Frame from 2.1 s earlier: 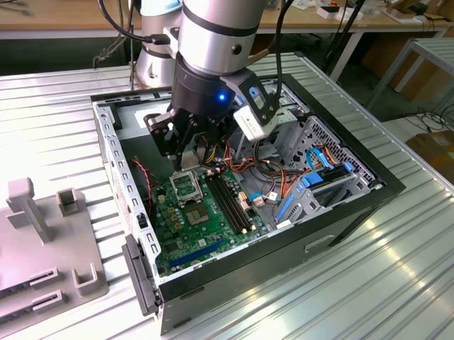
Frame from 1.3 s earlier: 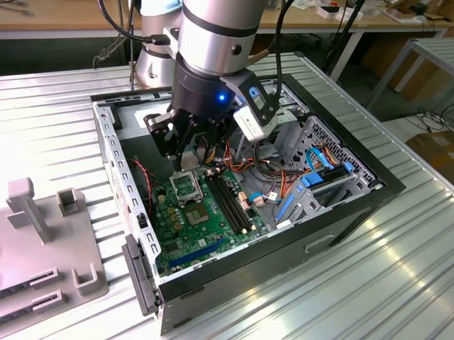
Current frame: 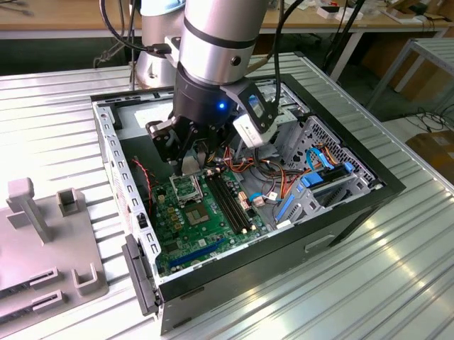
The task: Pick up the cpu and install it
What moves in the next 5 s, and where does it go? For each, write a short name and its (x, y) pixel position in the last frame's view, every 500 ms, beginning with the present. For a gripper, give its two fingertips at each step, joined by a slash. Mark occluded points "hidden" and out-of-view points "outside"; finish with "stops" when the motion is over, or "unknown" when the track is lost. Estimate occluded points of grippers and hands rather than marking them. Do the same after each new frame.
square silver CPU: (190, 165) (191, 167) (192, 169) (192, 169) (193, 170) (193, 173) (194, 176) (195, 182) (197, 189) (199, 194) (199, 197)
gripper: (198, 164)/(176, 170) (200, 168)/(179, 174) (200, 168)/(179, 174) (200, 168)/(179, 174) (200, 168)/(179, 174) (199, 172)/(179, 178) (201, 176)/(181, 181) (205, 179)/(186, 184) (205, 185)/(186, 191) (206, 193)/(187, 199) (206, 198)/(187, 204)

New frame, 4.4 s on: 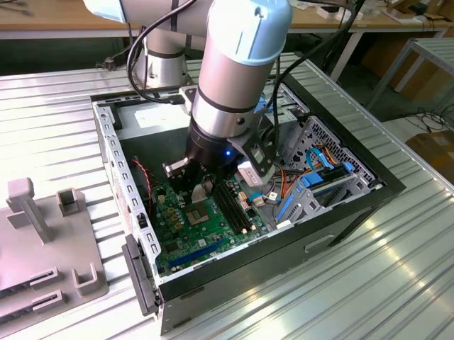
square silver CPU: (199, 193) (199, 196) (199, 199) (199, 202) (199, 204) (199, 205) (199, 205) (199, 205) (199, 206) (199, 209) (199, 210)
gripper: (206, 192)/(187, 197) (206, 197)/(187, 203) (206, 202)/(188, 208) (206, 203)/(188, 209) (206, 203)/(188, 209) (206, 203)/(188, 209) (206, 204)/(188, 210) (206, 204)/(188, 210) (206, 204)/(188, 210) (206, 207)/(187, 213) (205, 209)/(187, 215)

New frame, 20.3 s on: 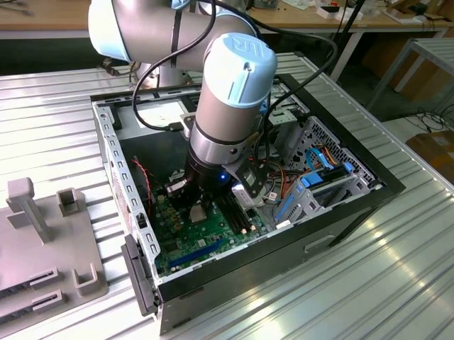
gripper: (203, 207)/(186, 213) (204, 207)/(186, 213) (204, 207)/(186, 213) (205, 207)/(185, 214) (205, 207)/(184, 214) (206, 205)/(184, 212) (206, 203)/(185, 210) (207, 200)/(185, 207) (207, 200)/(185, 207) (201, 202)/(191, 206) (196, 204)/(196, 204)

